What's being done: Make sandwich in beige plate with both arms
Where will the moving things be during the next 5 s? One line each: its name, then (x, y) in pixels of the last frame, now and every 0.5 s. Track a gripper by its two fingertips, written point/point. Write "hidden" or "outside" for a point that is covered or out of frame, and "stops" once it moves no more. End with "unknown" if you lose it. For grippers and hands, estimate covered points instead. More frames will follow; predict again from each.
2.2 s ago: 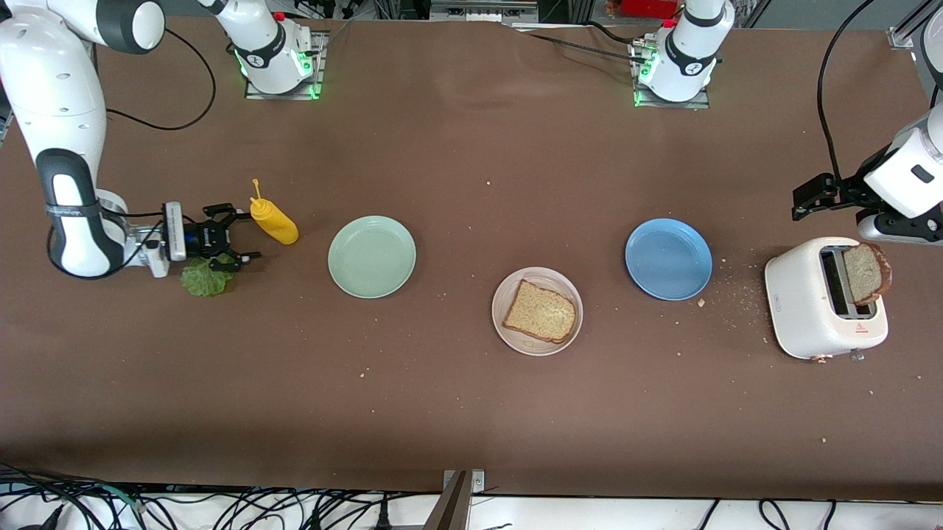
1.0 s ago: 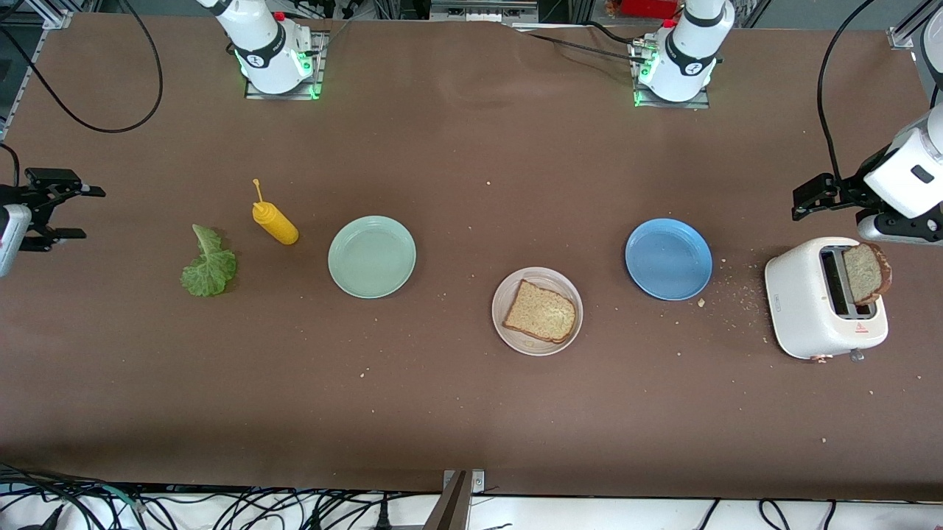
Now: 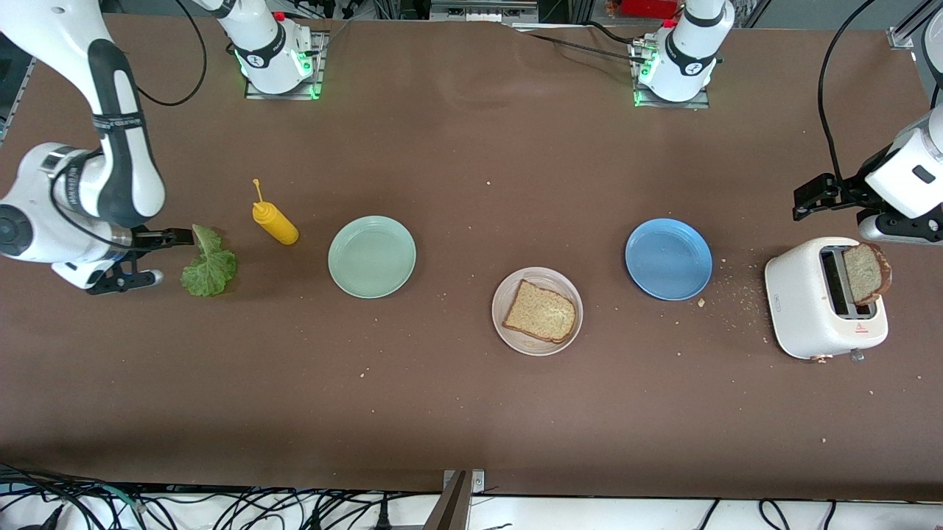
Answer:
green lettuce leaf: (209, 265) (209, 265) (209, 265) (203, 265) (199, 264) (229, 254) (336, 247) (432, 261) (529, 276) (528, 296) (526, 308)
robot's left gripper: (797, 214)/(856, 219) (797, 214)/(856, 219) (797, 214)/(856, 219) (827, 232)/(885, 234) (838, 246)/(894, 245) (857, 255)/(912, 252) (885, 277)/(941, 277) (862, 269)/(903, 268) (863, 276)/(898, 275) (865, 273)/(871, 273) (871, 274)/(876, 274)
robot's right gripper: (149, 246)/(189, 240) (179, 244)/(216, 237) (190, 244)/(216, 239) (203, 243)/(204, 243) (183, 237)/(185, 237) (225, 220)/(227, 220) (341, 201)/(343, 201) (487, 209)/(489, 210) (558, 253)/(560, 254) (538, 290)/(540, 291) (545, 286)/(546, 286)

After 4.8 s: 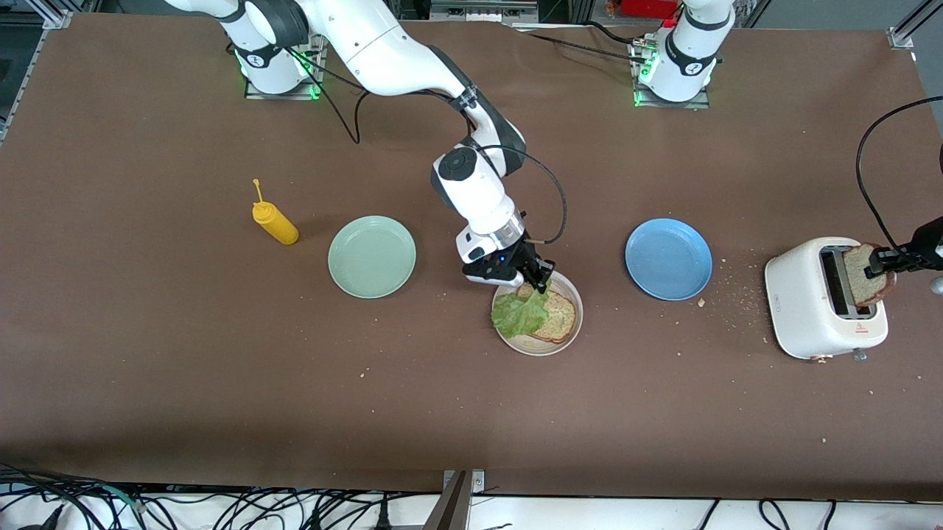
dark-crusted bread slice: (869, 274) (876, 272) (883, 266) (862, 258) (782, 252) (653, 260) (568, 288) (549, 307) stops
robot's left gripper: (868, 274)/(874, 273) (879, 269)/(883, 269) (897, 256)/(902, 257) (876, 249)/(881, 250) (803, 245)/(808, 247) (641, 245)/(644, 246) (580, 292)/(582, 293) (560, 306)/(562, 307) (547, 310)/(559, 318) (546, 304)/(565, 318) (555, 301)/(578, 319)
robot's right gripper: (540, 291)/(542, 291) (544, 286)/(553, 287) (526, 279)/(560, 284) (458, 260)/(503, 264) (299, 250)/(349, 245) (188, 227)/(236, 220) stops

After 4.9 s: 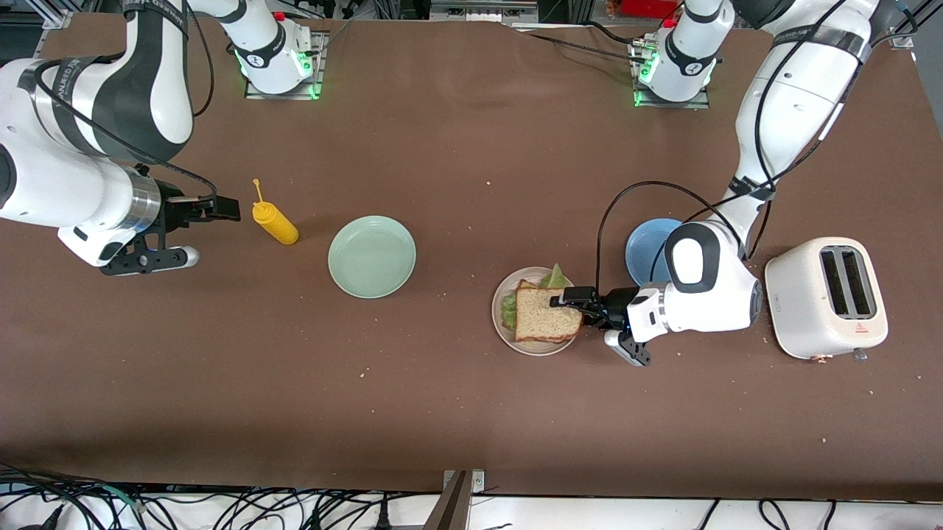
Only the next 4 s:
robot's left gripper: (552, 302)/(574, 320) (571, 284)/(603, 303) (621, 261)/(664, 277) (688, 246)/(740, 256) (741, 202)/(800, 210) (750, 187)/(810, 193) stops
robot's right gripper: (187, 221)/(235, 215) (187, 221)/(235, 215) (191, 220)/(238, 214) (196, 219)/(244, 213) (199, 219)/(246, 212) (197, 219)/(245, 212) (189, 224)/(238, 217) (159, 228)/(210, 219) (118, 207)/(173, 202)

